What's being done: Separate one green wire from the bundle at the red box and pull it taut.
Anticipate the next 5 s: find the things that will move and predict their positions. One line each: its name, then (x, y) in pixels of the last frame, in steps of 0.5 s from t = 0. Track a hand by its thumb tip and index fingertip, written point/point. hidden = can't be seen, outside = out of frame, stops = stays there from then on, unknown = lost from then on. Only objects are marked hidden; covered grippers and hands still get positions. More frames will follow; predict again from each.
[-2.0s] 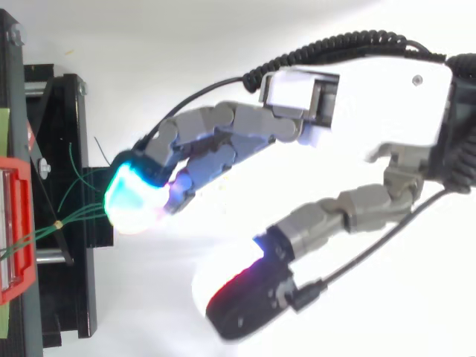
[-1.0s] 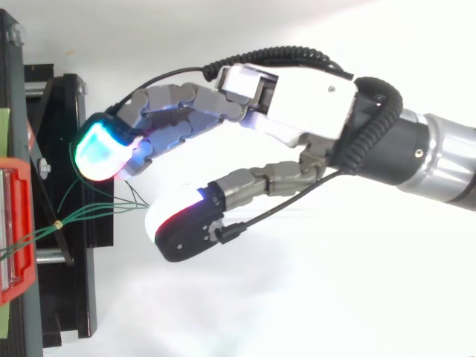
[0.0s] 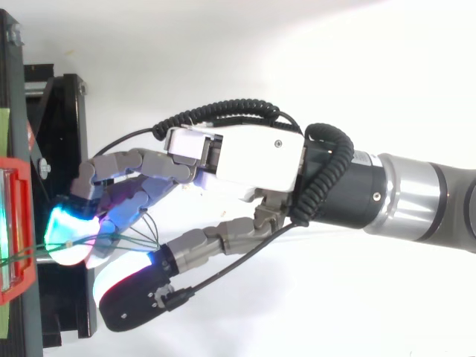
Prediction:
green wire bundle: (93, 236) (100, 247) (102, 255) (106, 255) (109, 255) (111, 254) (109, 255) stops
single green wire: (92, 236) (100, 245) (101, 257) (104, 254) (106, 251) (107, 250) (106, 251) (105, 252) stops
five-fingered robot hand: (101, 304)/(68, 260) (91, 321)/(68, 280) (82, 321)/(75, 292) (74, 313)/(71, 287) (66, 306)/(67, 283) (63, 302)/(66, 280) (68, 302)/(72, 280) (73, 301)/(77, 280) (79, 314)/(82, 282) (68, 287)/(81, 281) (80, 309)/(80, 283)

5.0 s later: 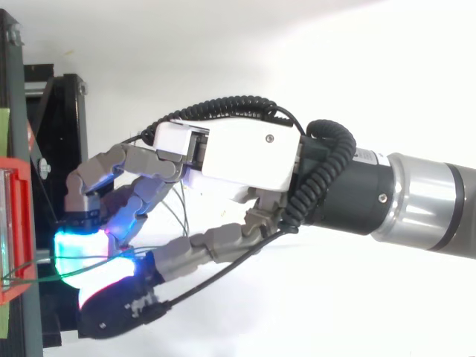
green wire bundle: (107, 255) (108, 257) (106, 260) (112, 278) (115, 279) (114, 277) (116, 270) (119, 270) (125, 270) (123, 269) (119, 269)
single green wire: (104, 255) (104, 255) (103, 258) (107, 264) (108, 264) (107, 260) (109, 251) (110, 249) (113, 249) (112, 247) (109, 246)
five-fingered robot hand: (80, 309)/(80, 283) (68, 301)/(74, 285) (62, 303)/(68, 286) (72, 326)/(64, 289) (51, 301)/(62, 287) (48, 282)/(63, 283) (52, 279)/(69, 278) (55, 279)/(77, 277) (54, 283)/(77, 277) (59, 276)/(82, 274) (66, 264)/(89, 270)

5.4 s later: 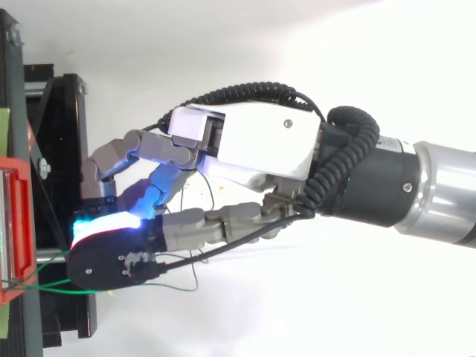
green wire bundle: (115, 269) (115, 269) (113, 270) (113, 268) (111, 268) (108, 268) (120, 270) (121, 253) (112, 221) (112, 262) (115, 271)
single green wire: (106, 245) (106, 255) (106, 257) (106, 252) (105, 251) (104, 251) (114, 256) (119, 235) (122, 196) (120, 243) (123, 262)
five-fingered robot hand: (71, 254)/(95, 267) (76, 267)/(96, 271) (80, 279)/(96, 273) (80, 275)/(95, 269) (80, 273)/(94, 268) (80, 274)/(92, 268) (92, 279)/(102, 271) (122, 252)/(133, 246) (142, 202)/(152, 202) (135, 258)/(140, 253) (138, 282)/(142, 274)

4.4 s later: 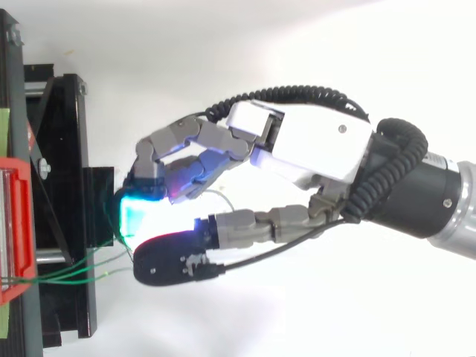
green wire bundle: (112, 260) (115, 269) (116, 278) (117, 286) (117, 292) (117, 297) (117, 304) (117, 306) (117, 308) stops
single green wire: (119, 239) (122, 258) (124, 272) (125, 280) (125, 292) (125, 303) (125, 318) (124, 324) (123, 331) (122, 337) (120, 343)
five-fingered robot hand: (135, 254)/(140, 248) (138, 277)/(141, 270) (139, 292)/(142, 283) (139, 302)/(142, 292) (141, 316)/(143, 306) (141, 329)/(143, 318) (142, 344)/(144, 332) (143, 349)/(145, 339) (144, 353)/(145, 347) (144, 356)/(146, 354) (145, 356)/(146, 355)

